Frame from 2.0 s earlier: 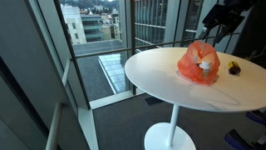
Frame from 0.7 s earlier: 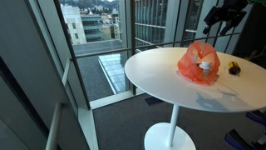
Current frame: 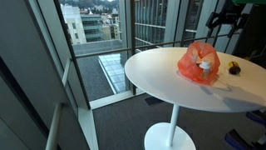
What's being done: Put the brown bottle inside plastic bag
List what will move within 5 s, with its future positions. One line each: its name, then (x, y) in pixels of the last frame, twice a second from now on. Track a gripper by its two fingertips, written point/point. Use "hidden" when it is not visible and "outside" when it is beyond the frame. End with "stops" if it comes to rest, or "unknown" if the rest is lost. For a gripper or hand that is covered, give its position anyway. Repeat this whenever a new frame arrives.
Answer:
brown bottle with yellow label: (234, 68) (234, 68) (234, 68) (234, 68) (234, 68) (234, 68) (234, 68) (232, 65) (226, 56) (222, 48) (218, 41)
gripper: (228, 38)/(210, 37) (236, 42)/(217, 41) (243, 45)/(224, 44) (244, 50)/(225, 48) (249, 61)/(230, 59) (247, 66)/(228, 64) (241, 69)/(227, 67) (236, 67)/(226, 66) (229, 58)/(219, 57) (225, 46)/(215, 45) (220, 43)/(210, 42)

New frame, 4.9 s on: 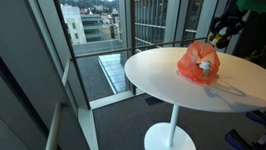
brown bottle with yellow label: (219, 40) (215, 46) (212, 53) (208, 53) (205, 53) (205, 53) (204, 57) (203, 59) stops
gripper: (221, 43)/(211, 41) (216, 48)/(206, 46) (213, 55)/(204, 54) (208, 57)/(199, 56) (205, 55)/(197, 53) (206, 54)/(198, 53) (206, 59)/(198, 58) (207, 61)/(197, 60) (213, 53)/(198, 53) (221, 45)/(205, 45) (236, 37)/(217, 38)

